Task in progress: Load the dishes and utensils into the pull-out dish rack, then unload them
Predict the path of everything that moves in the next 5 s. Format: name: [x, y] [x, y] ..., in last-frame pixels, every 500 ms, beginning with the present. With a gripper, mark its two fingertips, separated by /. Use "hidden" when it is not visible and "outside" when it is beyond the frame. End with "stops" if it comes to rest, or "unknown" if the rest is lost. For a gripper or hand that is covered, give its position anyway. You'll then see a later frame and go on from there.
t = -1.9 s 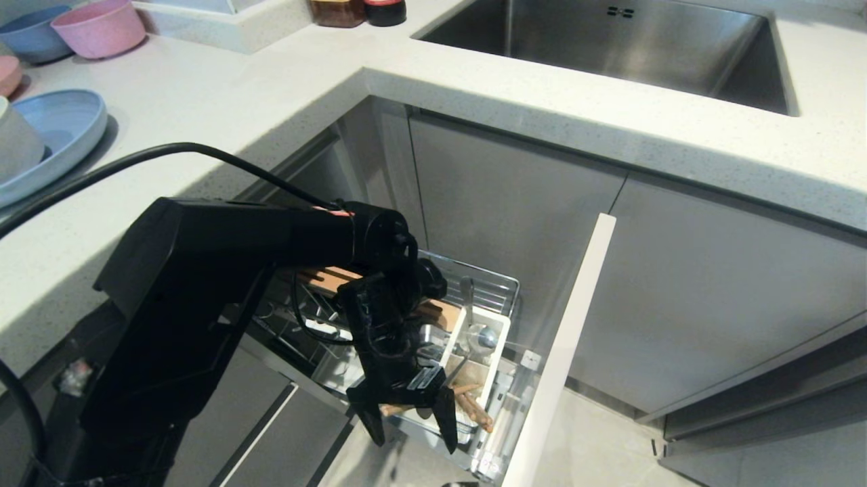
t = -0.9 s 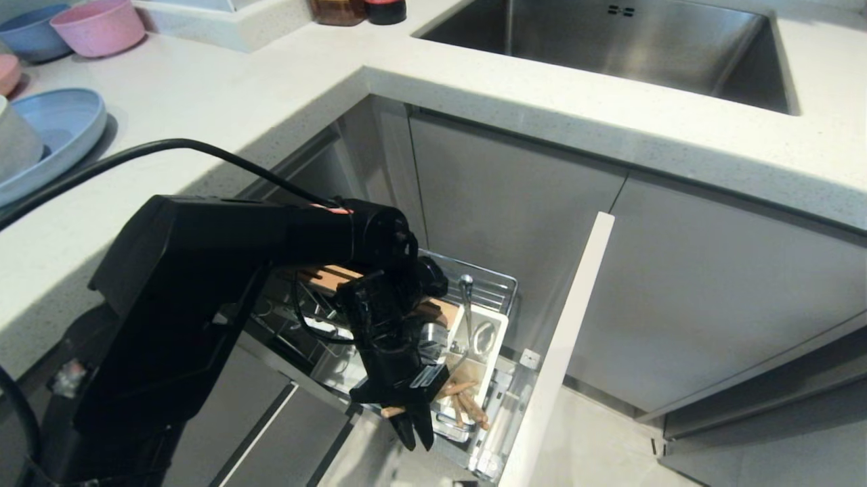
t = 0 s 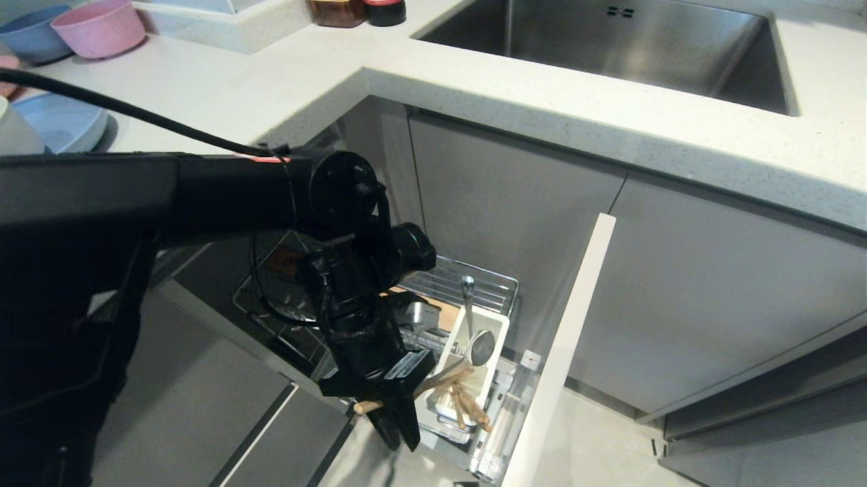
wooden chopstick: [410, 387] [401, 388] [397, 387] [393, 380] [382, 368] [371, 355] [364, 341] [349, 329] [263, 258] [122, 143] hidden
metal spoon: [458, 368] [449, 374] [445, 377] [440, 380] [429, 380] [419, 382] [406, 414] [376, 477] [371, 472] stops
robot's left gripper: [398, 456]/[410, 458] [386, 453]/[399, 456] [380, 453]/[393, 456] [375, 447]/[388, 450] [366, 437]/[378, 440] [358, 432]/[370, 436] [350, 428]/[360, 432] [344, 424]/[355, 427] [298, 380]/[307, 383] [149, 253]/[151, 251] outside

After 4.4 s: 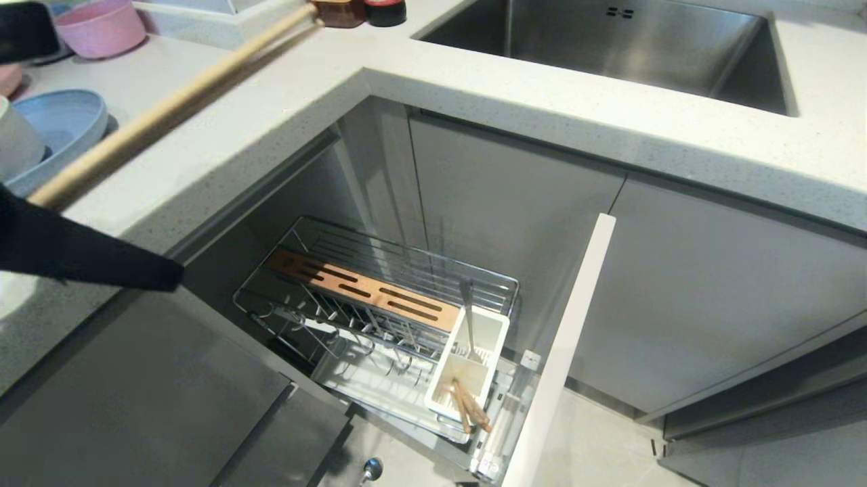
robot's left gripper: [183, 295]/[186, 296] [11, 137]/[22, 130] outside outside outside outside outside outside outside outside outside

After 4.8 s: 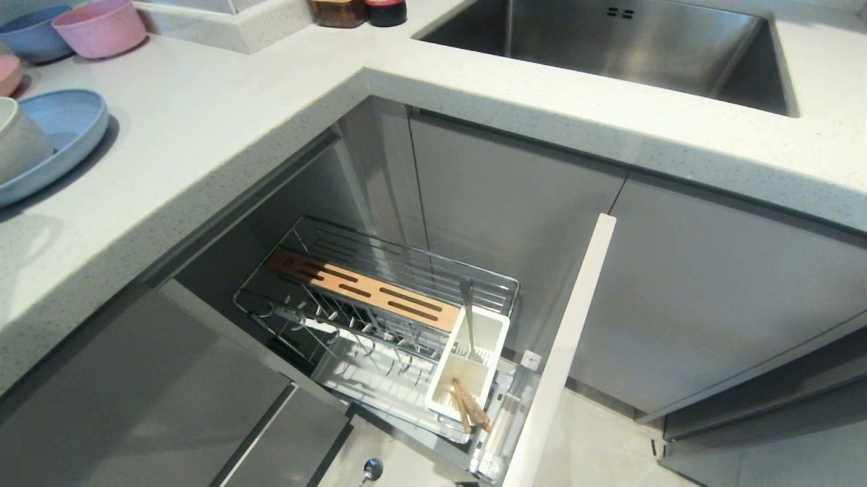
robot's left gripper: outside outside outside outside outside outside [156, 137]/[156, 136] [354, 256]/[356, 256] [403, 300]/[415, 302] [425, 302]/[475, 313] [432, 307]/[490, 321]

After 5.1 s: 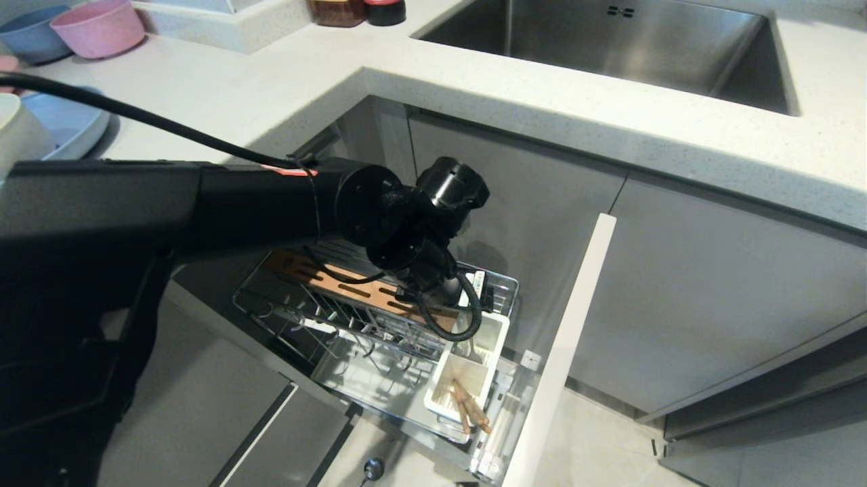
robot's left gripper: [433, 305]/[493, 318] [433, 305]/[495, 317] [435, 306]/[496, 317] [464, 311]/[467, 311] [466, 308]/[467, 308] [457, 302]/[480, 306] [444, 301]/[495, 309] [443, 303]/[503, 311] [444, 305]/[503, 313] [472, 309]/[473, 309] [473, 305]/[474, 305]

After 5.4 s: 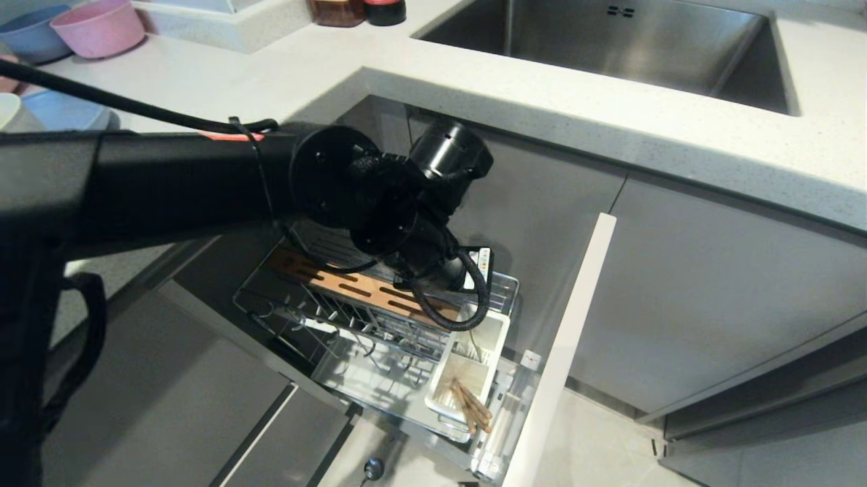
metal fork: [469, 323] [469, 323] [469, 323] [469, 323] [469, 323] [469, 323] [469, 323] [469, 323] [471, 320] [470, 314] [464, 302]
robot's left gripper: [468, 294]/[469, 294] [463, 288]/[465, 288] [451, 294]/[477, 297] [439, 294]/[490, 300] [437, 297]/[496, 302] [437, 298]/[498, 303] [455, 301]/[479, 303] [470, 302]/[472, 302] [475, 293]/[477, 293] [472, 283]/[474, 283] [464, 268]/[467, 268]

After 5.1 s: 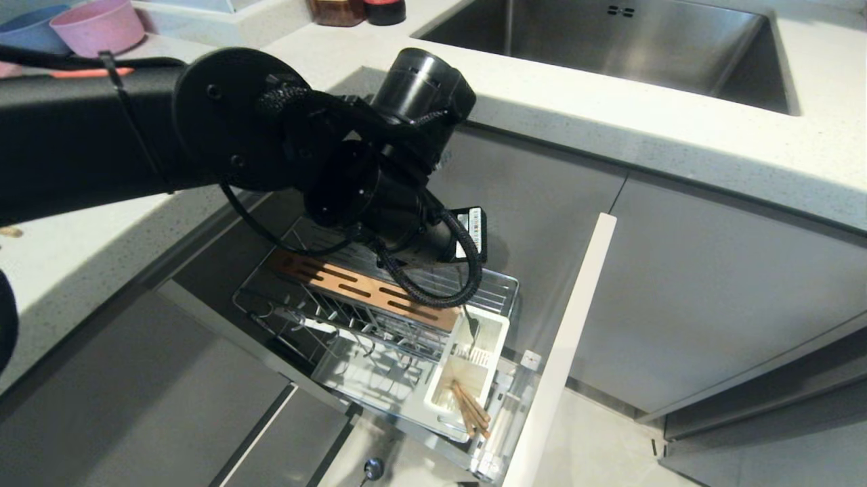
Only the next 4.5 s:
metal fork: [463, 300] [462, 269] [409, 175] [277, 58] [136, 18] [60, 21] [55, 27] [63, 36] [49, 66] [27, 103]
robot's left gripper: [464, 265]/[466, 265] [454, 228]/[456, 228] [380, 104]/[383, 103] outside outside outside outside outside outside outside

